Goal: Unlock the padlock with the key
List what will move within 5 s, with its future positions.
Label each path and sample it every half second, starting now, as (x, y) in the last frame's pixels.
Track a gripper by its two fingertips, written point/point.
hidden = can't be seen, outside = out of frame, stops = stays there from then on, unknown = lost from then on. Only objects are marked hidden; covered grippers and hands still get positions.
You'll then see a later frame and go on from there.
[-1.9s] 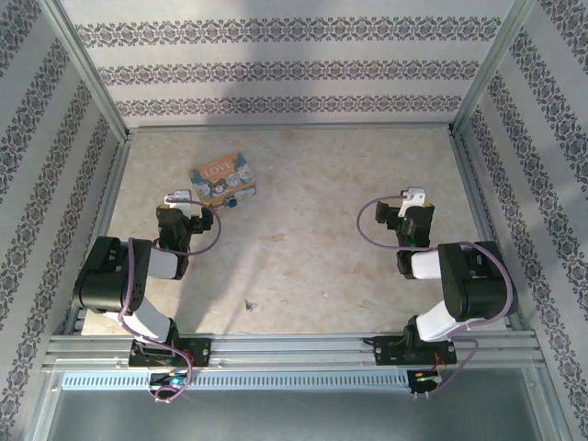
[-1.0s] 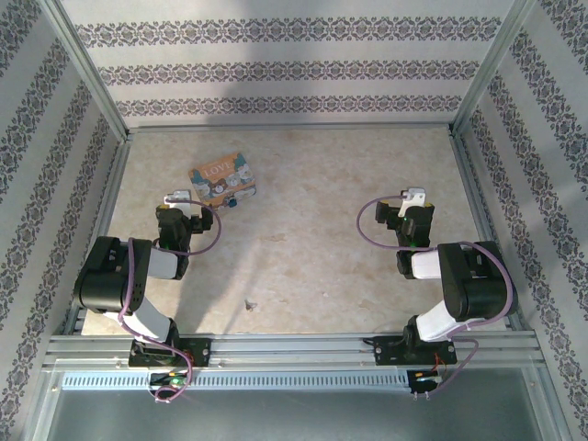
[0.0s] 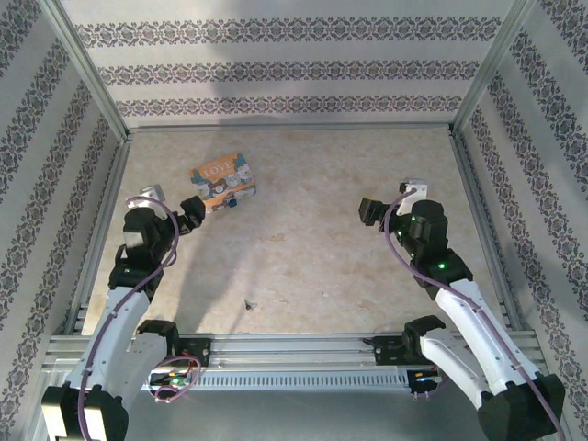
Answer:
robot's left gripper: (167, 208)/(196, 198) (196, 240)/(218, 227) (194, 255)/(214, 236) (191, 256)/(211, 236) (190, 255)/(210, 235) (189, 254)/(209, 234) (188, 254)/(209, 234) (188, 255)/(208, 235) (206, 249)/(219, 225) (233, 234)/(234, 207) (257, 225)/(249, 196)
robot's right gripper: (367, 197)/(399, 199) (317, 238)/(347, 233) (269, 284)/(288, 273) (248, 307)/(261, 295) (246, 312)/(254, 300) (249, 314)/(256, 304) (252, 310)/(255, 305) (258, 301)/(259, 300) (268, 268)/(268, 268) (268, 237)/(268, 237) (259, 225)/(259, 225)

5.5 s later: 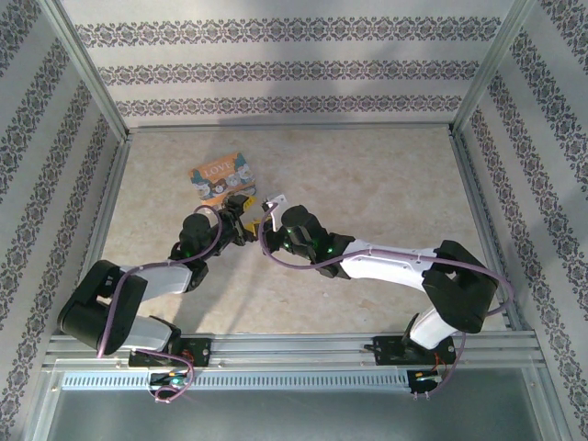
small metal key: (262, 221) hidden hidden hidden (260, 220) (258, 220) (256, 219) (257, 219) (257, 220) (258, 199) (268, 196)
robot's left gripper: (263, 217)/(256, 199) (263, 216)/(261, 211) (269, 219)/(269, 219) (267, 222)/(262, 210) (265, 217)/(257, 201) (263, 219)/(255, 202) (262, 217)/(256, 203) (259, 211)/(256, 207) (257, 210)/(257, 210) (253, 185)/(253, 185) (271, 183)/(271, 183)
robot's right gripper: (256, 223)/(256, 223) (261, 227)/(261, 227) (262, 226)/(263, 226) (271, 222)/(271, 222) (267, 223)/(267, 223) (262, 221)/(262, 221) (260, 223)/(260, 223) (260, 224)/(260, 224) (261, 221)/(262, 221) (280, 204)/(291, 200) (278, 206)/(283, 203)

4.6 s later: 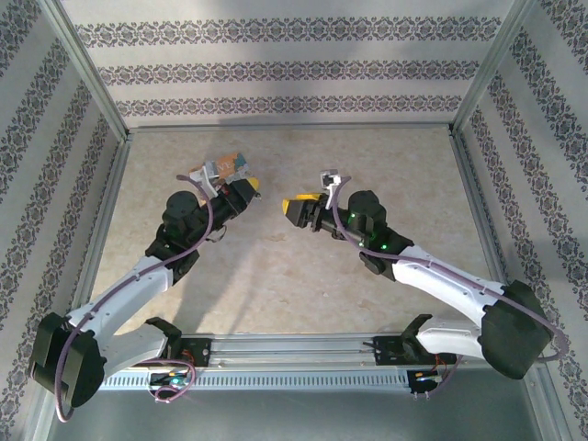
small metal key: (258, 194) (270, 197) (270, 197) (270, 197) (272, 199) (282, 206) (304, 220) (325, 231) (335, 231) (346, 231) (355, 232)
orange LOVE box: (223, 182) (223, 182) (223, 182) (223, 182) (223, 182) (223, 182) (223, 182) (224, 183) (228, 189) (232, 194) (246, 202)
small blue padlock: hidden hidden hidden hidden hidden hidden hidden (231, 203) (231, 209) (231, 216) (241, 224)
robot's left gripper: (256, 181)/(257, 181) (273, 184)/(273, 184) (273, 184)/(273, 184) (273, 184)/(273, 184) (272, 183)/(274, 184) (240, 174)/(253, 174) (225, 165)/(250, 161) (228, 164)/(253, 164) (231, 167)/(256, 167) (235, 176)/(260, 178) (261, 199)/(285, 205)
robot's right gripper: (283, 202)/(295, 199) (277, 207)/(282, 204) (268, 205)/(272, 203) (268, 203)/(269, 202) (269, 202)/(269, 202) (283, 213)/(283, 213) (310, 230)/(311, 230) (328, 240)/(329, 240) (338, 244)/(338, 244) (345, 244)/(345, 244) (360, 240)/(361, 240)

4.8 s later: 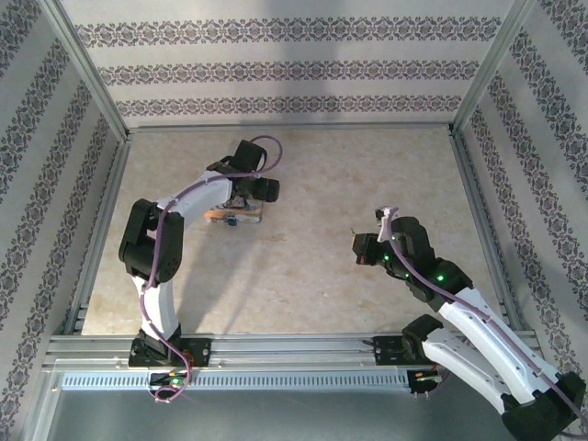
small metal key: (353, 232) (359, 233) (365, 234) (365, 236) (351, 230) (331, 218) (318, 212) (311, 211) stops
orange LOVE box: (234, 198) (264, 208) (293, 218) (305, 214) stops
small blue padlock: (231, 220) (254, 228) (277, 236) (291, 235) (296, 233) (296, 233) (296, 233) (296, 233) (296, 233) hidden hidden
robot's left gripper: (247, 189)/(272, 193) (278, 214)/(303, 221) (304, 218)/(329, 225) (323, 207)/(346, 214) (285, 195)/(309, 201) (264, 228)/(286, 232) (269, 238)/(288, 240) (274, 239)/(292, 242) (281, 235)/(297, 237) (289, 232)/(303, 236) (293, 233)/(306, 237)
robot's right gripper: (354, 239)/(354, 239) (365, 240)/(366, 240) (367, 242)/(367, 242) (367, 244)/(367, 245) (356, 241)/(356, 241) (330, 230)/(330, 230) (314, 213)/(314, 213) (313, 218)/(313, 218) stops

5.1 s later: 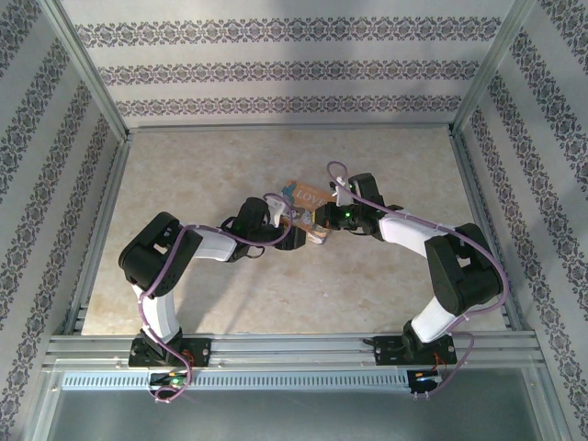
small metal key: (312, 211) (312, 211) (312, 211) (312, 211) (311, 211) (319, 215) (328, 235) (325, 227) (322, 219) (319, 213) (318, 213)
orange LOVE box: (308, 211) (309, 211) (309, 211) (312, 209) (314, 209) stops
robot's left gripper: (294, 233)/(307, 236) (297, 235)/(308, 236) (298, 234)/(307, 235) (300, 232)/(308, 231) (300, 231)/(307, 230) (302, 235)/(308, 234) (302, 236)/(308, 235) (294, 233)/(306, 233) (299, 226)/(312, 229) (304, 230)/(314, 232) (306, 230)/(314, 231)
robot's right gripper: (313, 218)/(313, 218) (313, 218)/(313, 218) (313, 218)/(313, 218) (314, 217)/(314, 218) (313, 217)/(313, 218) (321, 220)/(321, 220) (331, 243)/(331, 242) (327, 221)/(327, 221) (323, 220)/(323, 220) stops

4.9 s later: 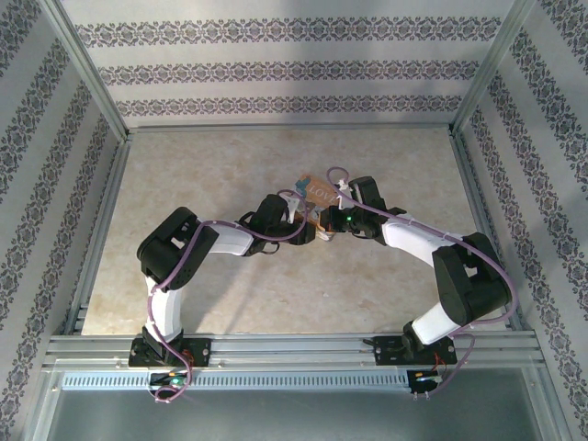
small metal key: (318, 213) (318, 213) (318, 213) (319, 215) (320, 235) (320, 243) (319, 237) (318, 235) (319, 232) (320, 235) (321, 237)
robot's right gripper: (320, 220)/(320, 220) (320, 219)/(320, 219) (319, 219)/(319, 219) (321, 221)/(321, 221) (328, 255)/(328, 255) (324, 249)/(324, 248) (323, 241)/(323, 241) (323, 240)/(323, 240) (325, 237)/(325, 237) (328, 243)/(328, 243) (326, 243)/(326, 243)

